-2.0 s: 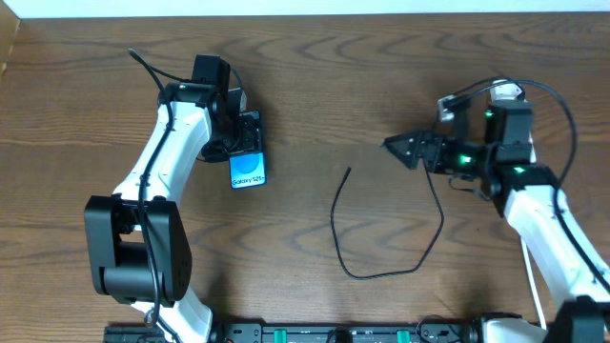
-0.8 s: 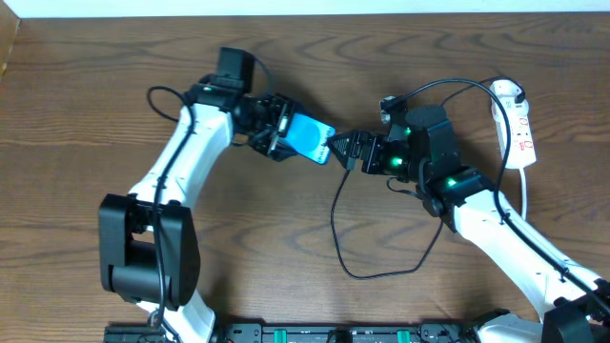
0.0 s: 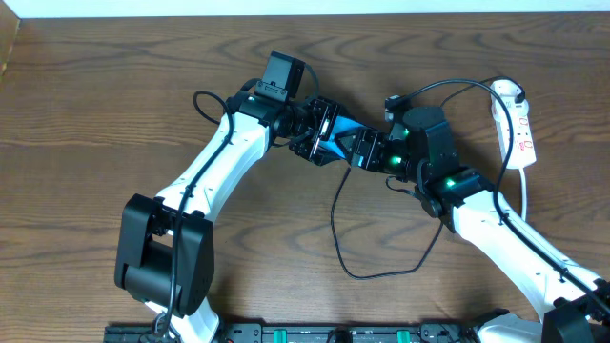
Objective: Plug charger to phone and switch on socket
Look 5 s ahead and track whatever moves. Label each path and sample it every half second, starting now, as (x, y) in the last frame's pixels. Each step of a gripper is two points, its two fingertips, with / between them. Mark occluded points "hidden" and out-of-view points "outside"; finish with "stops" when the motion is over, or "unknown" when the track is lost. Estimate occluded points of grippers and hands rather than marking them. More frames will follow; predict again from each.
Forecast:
blue-screen Galaxy phone: (342, 135) (346, 137) (356, 136) (370, 134) (383, 130) (380, 109) (366, 93) (355, 95) (356, 99) stops
robot's left gripper: (341, 152)/(351, 119) (344, 152)/(355, 118) (344, 152)/(355, 119) (346, 152)/(357, 119) (337, 150)/(352, 110) (288, 112)/(300, 75) (290, 93)/(292, 50) (314, 98)/(320, 56) (327, 103)/(335, 61) (339, 105)/(347, 69) (343, 91)/(345, 80)
robot's right gripper: (337, 138)/(360, 143) (345, 140)/(354, 142) (351, 141)/(352, 141) (357, 141)/(358, 141) (382, 133)/(382, 133) (381, 108)/(381, 108) (372, 97)/(372, 97) (356, 99)/(356, 99) (347, 103)/(347, 103) stops

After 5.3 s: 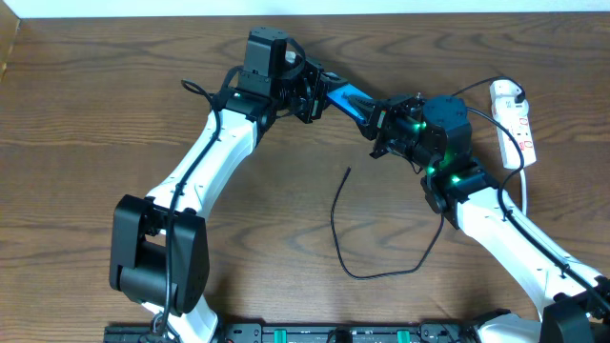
blue-screen Galaxy phone: (355, 103) (349, 98) (302, 82) (249, 76) (227, 78) stops
robot's left gripper: (344, 84)/(344, 82) (346, 83)/(347, 81) (299, 64)/(299, 62) (245, 56)/(245, 55) (221, 56)/(221, 54) stops
robot's right gripper: (348, 101)/(347, 102) (344, 83)/(336, 128) (355, 81)/(351, 123) (360, 104)/(372, 137) (353, 132)/(386, 158) (328, 179)/(360, 195) (335, 176)/(365, 192) (340, 178)/(365, 192) (347, 182)/(356, 187) stops

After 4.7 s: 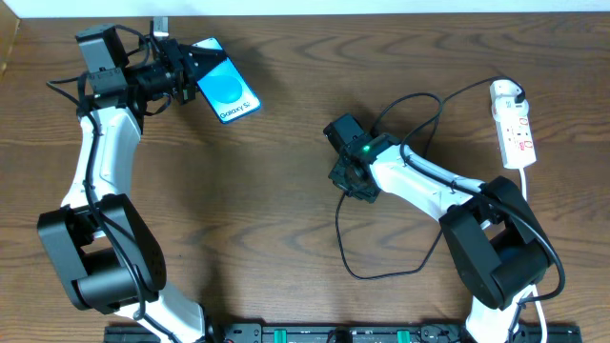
blue-screen Galaxy phone: (224, 81) (224, 81) (224, 81) (223, 81) (220, 76) (215, 59) (212, 47) (212, 44) (217, 43) (223, 44) (230, 45)
black charger cable: (415, 189) (415, 189) (401, 180) (385, 170) (381, 170) (380, 166) (376, 157) (374, 152) stops
robot's left gripper: (223, 57)/(223, 55) (223, 57)/(223, 55) (223, 57)/(223, 56) (226, 54)/(226, 53) (226, 51)/(226, 50) (216, 28)/(216, 27) (211, 15)/(211, 14) (210, 10)/(210, 9) (229, 11)/(228, 10) stops
robot's right gripper: (347, 181)/(354, 186) (351, 179)/(357, 183) (341, 180)/(341, 180) (268, 146)/(268, 146) (261, 158)/(261, 158) (258, 152)/(258, 152) (261, 128)/(261, 128) (262, 117)/(262, 117) (262, 114)/(262, 114) stops

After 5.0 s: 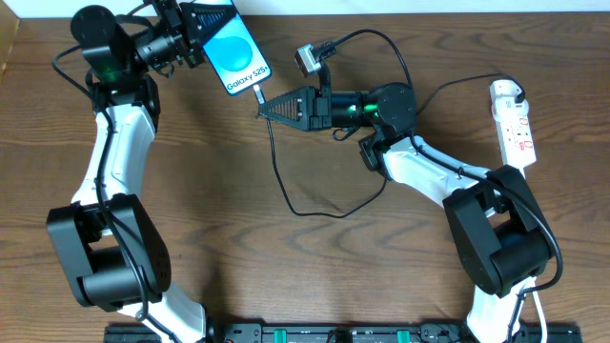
blue-screen Galaxy phone: (230, 45) (231, 44) (233, 44) (234, 46) (234, 49) (236, 52) (238, 55) (224, 56) (199, 55) (225, 66) (274, 103)
black charger cable: (374, 149) (374, 149) (374, 149) (374, 150) (374, 151) (374, 152) (374, 153) (369, 153) (362, 151) (368, 156) (381, 173)
robot's left gripper: (231, 11)/(231, 10) (234, 11)/(234, 10) (236, 11)/(236, 10) (237, 12)/(237, 11) (239, 16)/(239, 15) (240, 18)/(240, 17) (243, 18)/(243, 17) (237, 23)/(237, 22) (201, 23)/(200, 22) (228, 28)/(228, 27) (296, 74)/(297, 73)
robot's right gripper: (262, 112)/(262, 112) (262, 112)/(262, 112) (262, 112)/(262, 112) (262, 115)/(262, 115) (262, 119)/(262, 119) (261, 121)/(261, 121) (260, 119)/(260, 119) (264, 108)/(262, 113) (299, 113)/(315, 137) (363, 120)/(396, 142) (415, 112)/(458, 136)

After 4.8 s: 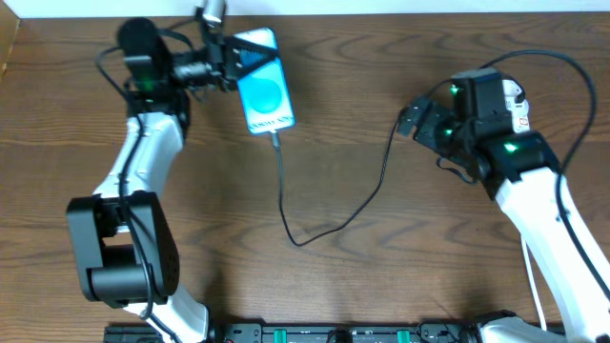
blue-screen Galaxy phone: (263, 82) (290, 134) (317, 173) (340, 184) (344, 185) (342, 186) (340, 188) (331, 189) (329, 189) (337, 194) (341, 196)
black charger cable: (376, 164) (389, 186) (400, 202) (409, 207) stops
robot's left gripper: (277, 55)/(277, 54) (308, 121)/(308, 120) (328, 156)/(330, 155) (355, 169)/(356, 168) (355, 166)/(356, 166) (352, 168)/(353, 167) (348, 175)/(357, 171) (337, 177)/(365, 165) (333, 175)/(362, 163) (344, 180)/(376, 173) (337, 175)/(370, 167)
robot's right gripper: (403, 114)/(444, 138) (418, 119)/(462, 143) (419, 126)/(464, 149) stops

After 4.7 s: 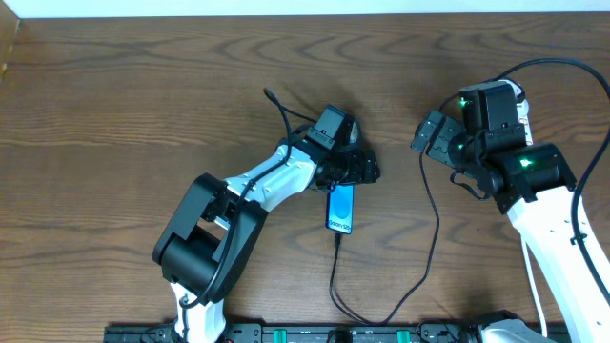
robot's left gripper: (345, 180)/(377, 173) (325, 168)/(357, 159) (283, 164)/(315, 152) (202, 178)/(241, 170) (171, 163)/(216, 150) stops
robot's right gripper: (420, 129)/(466, 152) (420, 129)/(466, 152) (420, 129)/(466, 152) (422, 129)/(468, 152) (422, 129)/(468, 152) (409, 131)/(457, 144) (470, 97)/(520, 113) (503, 87)/(549, 101) (498, 105)/(541, 111) (494, 103)/(534, 108) (487, 108)/(525, 114)

